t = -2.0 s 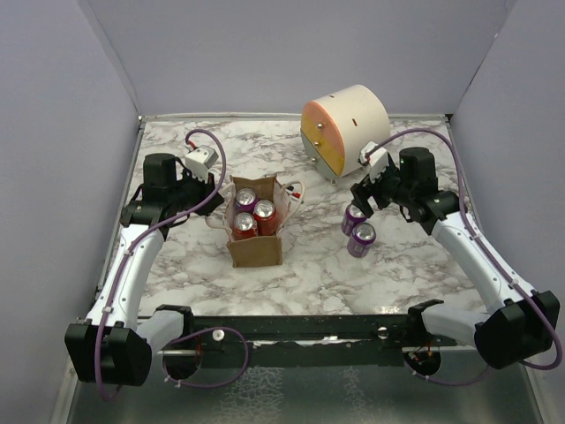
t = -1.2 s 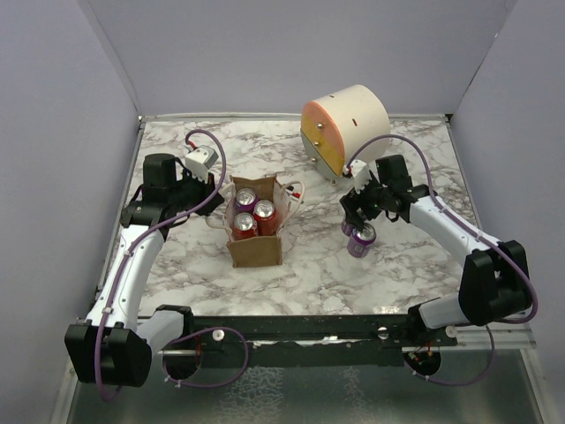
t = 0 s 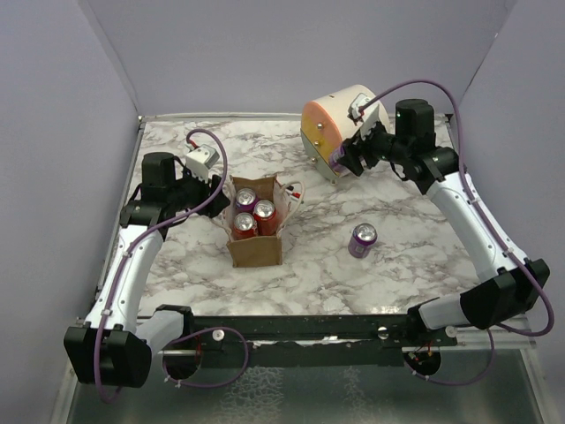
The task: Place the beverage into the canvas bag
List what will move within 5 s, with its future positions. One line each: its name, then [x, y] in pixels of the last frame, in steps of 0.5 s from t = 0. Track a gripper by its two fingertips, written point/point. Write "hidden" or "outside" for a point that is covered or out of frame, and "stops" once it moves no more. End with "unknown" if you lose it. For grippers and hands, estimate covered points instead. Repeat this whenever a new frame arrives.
purple soda can: [343, 156] [304, 158] [266, 199] [262, 212] [264, 222] [264, 228] [262, 235] [257, 239] [250, 241] stops
robot's left gripper: [216, 193]/[229, 200] [209, 181]/[227, 192] [212, 188]/[222, 194] [215, 190]/[219, 193] [217, 192]/[219, 193] [217, 193]/[219, 194] [218, 194]/[220, 195] stops
robot's right gripper: [337, 159]/[352, 140] [292, 166]/[299, 141] [262, 209]/[263, 185] [258, 221]/[259, 198] [262, 230]/[262, 208] [263, 238]/[261, 216] [260, 249]/[256, 227] [254, 255]/[249, 233] [249, 257]/[241, 236] [243, 256]/[241, 235] [241, 251]/[243, 230]

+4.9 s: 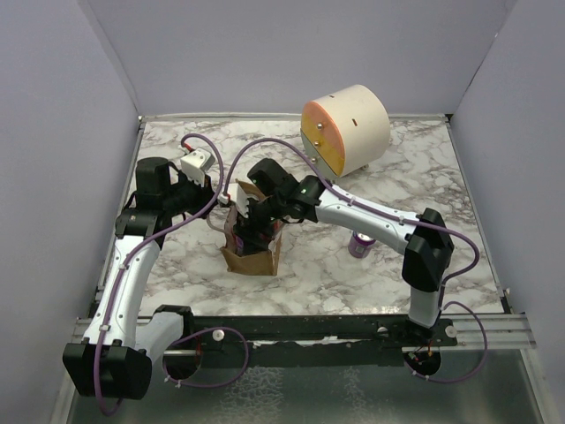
purple soda can: [247, 241] [247, 243] [247, 245] hidden hidden hidden hidden hidden [249, 254] stops
robot's right gripper: [242, 252]/[244, 231] [241, 251]/[248, 232] [241, 255]/[249, 236] [241, 258]/[248, 238] [242, 259]/[248, 238] [242, 260]/[248, 239] [241, 263]/[247, 239] [237, 260]/[243, 235] [239, 253]/[242, 227] [265, 226]/[265, 196] [337, 202]/[350, 176]

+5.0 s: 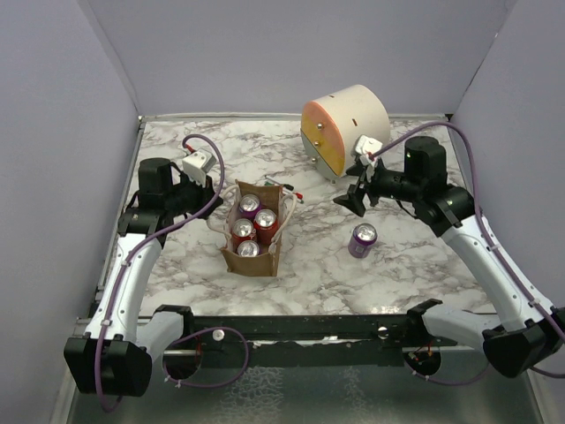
purple soda can: [362, 240] [362, 240] [362, 240] [362, 240] [362, 239] [354, 204] [340, 159] [276, 177] [270, 189] [268, 194] [267, 194]
robot's right gripper: [333, 199]/[345, 173] [350, 232]/[363, 205] [357, 243]/[372, 215] [357, 247]/[370, 225] [358, 244]/[368, 227] [351, 205]/[363, 186] [332, 165]/[342, 142] [280, 185]/[283, 161] [265, 199]/[270, 177] [266, 200]/[273, 179] [267, 194]/[275, 173]

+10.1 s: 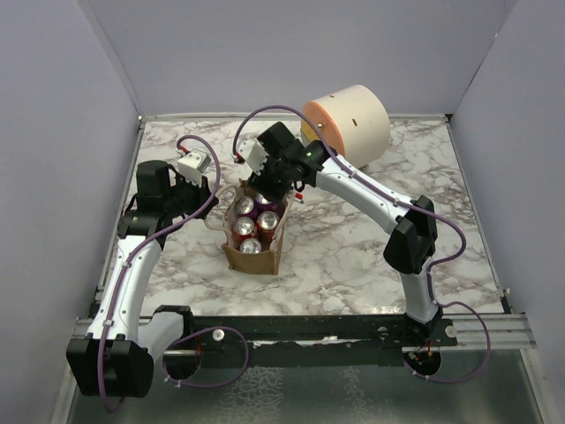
robot's left gripper: [216, 198]/[218, 199] [216, 198]/[218, 199] [216, 198]/[218, 199] [216, 198]/[218, 199] [221, 200]/[223, 200] [221, 200]/[223, 200] [221, 200]/[223, 200] [223, 200]/[225, 201] [209, 181]/[231, 193] [174, 151]/[208, 164] [164, 142]/[201, 151]
robot's right gripper: [267, 199]/[274, 183] [268, 197]/[272, 186] [271, 203]/[274, 193] [272, 201]/[276, 192] [275, 199]/[279, 190] [271, 194]/[275, 183] [279, 177]/[285, 166] [339, 165]/[352, 153] [368, 173]/[394, 158] [377, 170]/[409, 156] [392, 163]/[429, 152]

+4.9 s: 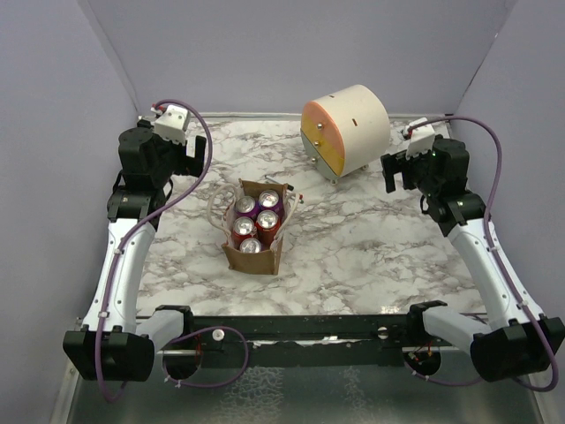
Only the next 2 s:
robot's left gripper: [167, 141]/[203, 151] [157, 142]/[195, 148] [156, 148]/[195, 155] [160, 158]/[198, 166] [162, 155]/[200, 163]
robot's right gripper: [385, 170]/[420, 158] [395, 162]/[432, 151] [405, 169]/[446, 157] [406, 176]/[448, 164] [402, 173]/[442, 161]

